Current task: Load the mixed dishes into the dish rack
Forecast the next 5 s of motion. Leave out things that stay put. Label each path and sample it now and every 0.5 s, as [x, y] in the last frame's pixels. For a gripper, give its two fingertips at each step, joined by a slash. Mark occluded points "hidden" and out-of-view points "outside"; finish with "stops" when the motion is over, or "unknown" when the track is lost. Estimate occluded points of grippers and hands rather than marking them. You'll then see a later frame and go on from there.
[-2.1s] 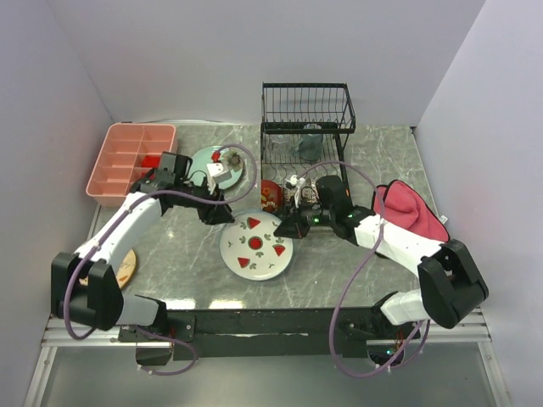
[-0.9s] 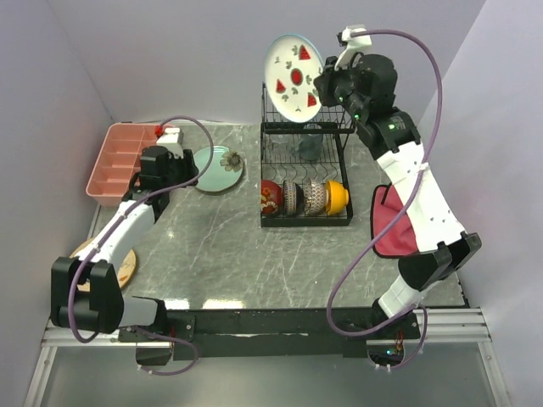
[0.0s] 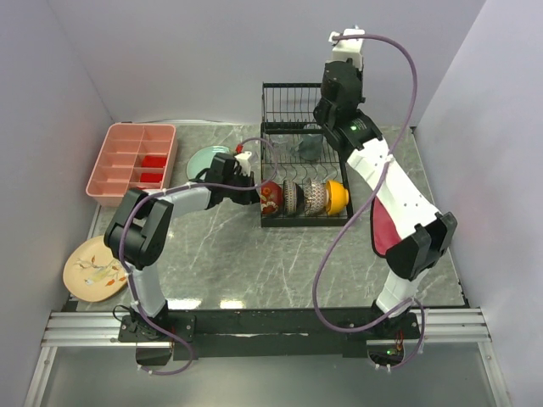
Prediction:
white watermelon-pattern plate: [355, 64] hidden hidden hidden [341, 91] stops
green flower plate: [216, 169] [216, 169] [216, 169] [216, 169] [216, 169] [216, 169] [220, 181] [223, 199] [223, 213] stops
robot's left gripper: [260, 200]/[260, 200] [259, 205]/[259, 205] [257, 204]/[258, 204] [246, 204]/[254, 206] [224, 165]/[232, 168] [221, 177]/[225, 179] [220, 196]/[223, 197] [222, 225]/[226, 227] [184, 211]/[196, 214] [187, 194]/[198, 196] [195, 191]/[204, 193]
robot's right gripper: [358, 74]/[361, 74] [348, 89]/[351, 89] [347, 91]/[350, 91] [334, 87]/[359, 86] [333, 110]/[365, 106] [331, 126]/[362, 119] [328, 130]/[359, 123] [325, 136]/[355, 128] [326, 139]/[356, 131] [327, 135]/[357, 126] [329, 134]/[360, 125]

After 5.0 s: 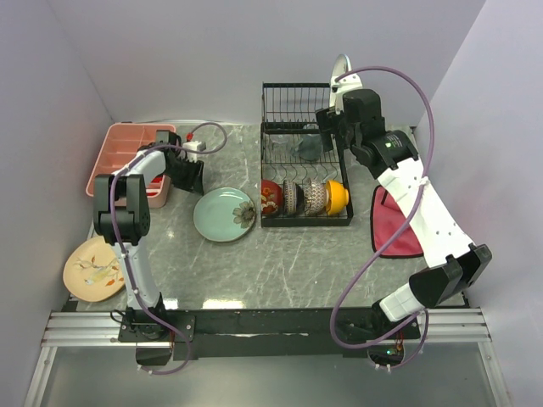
green flower plate: [225, 215] [225, 215] [225, 215] [228, 223] [216, 231] [211, 226] [215, 219] [222, 205] [246, 132] [299, 76] [320, 71]
robot's left gripper: [195, 191]/[204, 193] [195, 179]/[205, 181] [202, 196]/[209, 198] [210, 207]/[211, 208] [193, 208]/[193, 208] [196, 201]/[196, 201] [198, 199]/[198, 199] [196, 185]/[200, 190] [153, 135]/[158, 136] [218, 175]/[218, 175] [226, 179]/[226, 179]
robot's right gripper: [329, 134]/[360, 125] [325, 134]/[355, 124] [325, 133]/[355, 123] [315, 139]/[344, 127] [281, 180]/[294, 160] [246, 213]/[248, 190] [232, 211]/[234, 191] [230, 198]/[230, 198] [265, 118]/[267, 117] [319, 70]/[323, 70] [323, 76]/[327, 75]

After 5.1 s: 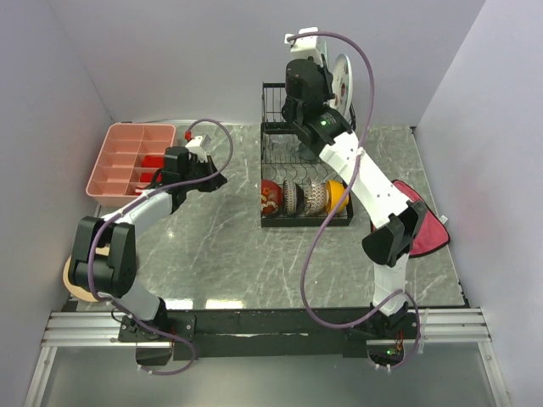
green flower plate: [323, 75] [322, 86] [322, 90] hidden hidden hidden hidden hidden [326, 92] stops
tan bird-pattern plate: [98, 268] [98, 268] [98, 268] [98, 268] [98, 268] [98, 268] [98, 268] [98, 268] [98, 268] [102, 268] [143, 260]
robot's left gripper: [226, 180]/[226, 180] [228, 182]/[228, 182] [229, 185]/[229, 185] [230, 184]/[230, 184] [231, 184]/[231, 184] [229, 185]/[233, 185] [220, 173]/[227, 174] [159, 192]/[159, 192] [121, 244]/[121, 244] [125, 263]/[125, 263] [167, 251]/[167, 251]
robot's right gripper: [327, 75]/[331, 74] [326, 83]/[329, 82] [326, 89]/[329, 89] [323, 93]/[326, 93] [325, 95]/[329, 94] [322, 94]/[329, 93] [309, 88]/[334, 87] [282, 145]/[312, 135] [273, 177]/[297, 164] [270, 179]/[294, 166] [272, 184]/[296, 170]

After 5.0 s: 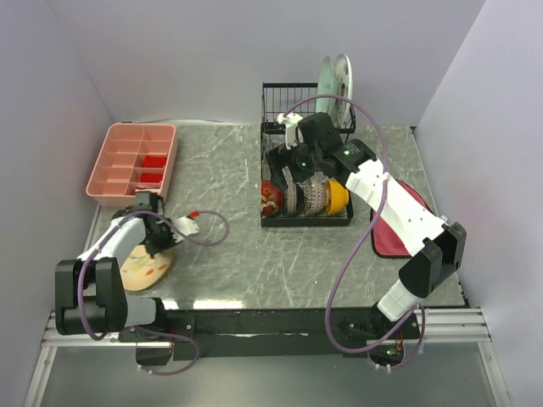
tan bird-pattern plate: [140, 260] [196, 255] [216, 255] [216, 255] [216, 255] [218, 259] [223, 264] [227, 239] [231, 217] [236, 208] [248, 174]
robot's left gripper: [163, 251]/[163, 251] [222, 263]/[222, 263] [230, 244]/[230, 256] [189, 206]/[199, 215] [194, 218]/[203, 225] [204, 233]/[208, 239] [206, 234]/[206, 234] [209, 210]/[209, 210] [212, 193]/[212, 194] [214, 189]/[214, 189] [184, 137]/[197, 146]
robot's right gripper: [272, 183]/[296, 169] [280, 189]/[303, 173] [287, 196]/[310, 180] [288, 200]/[311, 184] [289, 200]/[311, 183] [290, 199]/[312, 182] [286, 202]/[304, 187] [262, 193]/[268, 176] [245, 205]/[247, 186] [244, 197]/[245, 194] [260, 160]/[263, 157]

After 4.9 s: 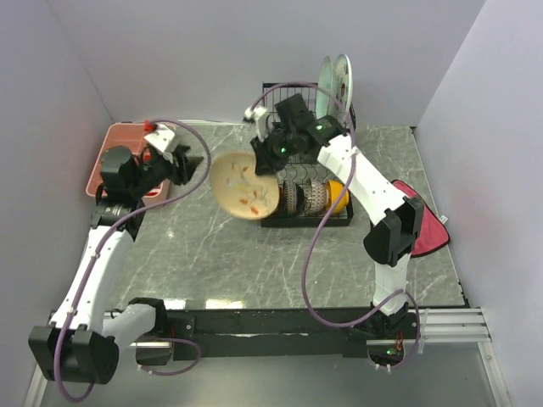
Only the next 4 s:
tan bird-pattern plate: [244, 185] [275, 102] hidden hidden hidden hidden [310, 91] stops
robot's left gripper: [191, 147]/[203, 157] [190, 148]/[190, 148] [197, 172]/[197, 172] [198, 177]/[198, 177] [200, 178]/[200, 178] [202, 181]/[202, 181] [203, 177]/[215, 179] [190, 128]/[215, 134] [184, 105]/[211, 112]
robot's right gripper: [257, 172]/[259, 169] [289, 88]/[295, 87] [303, 80]/[309, 80] [311, 81]/[316, 80] [312, 87]/[317, 86] [311, 92]/[316, 91] [289, 91]/[321, 85] [346, 88]/[383, 93] [394, 140]/[430, 149]

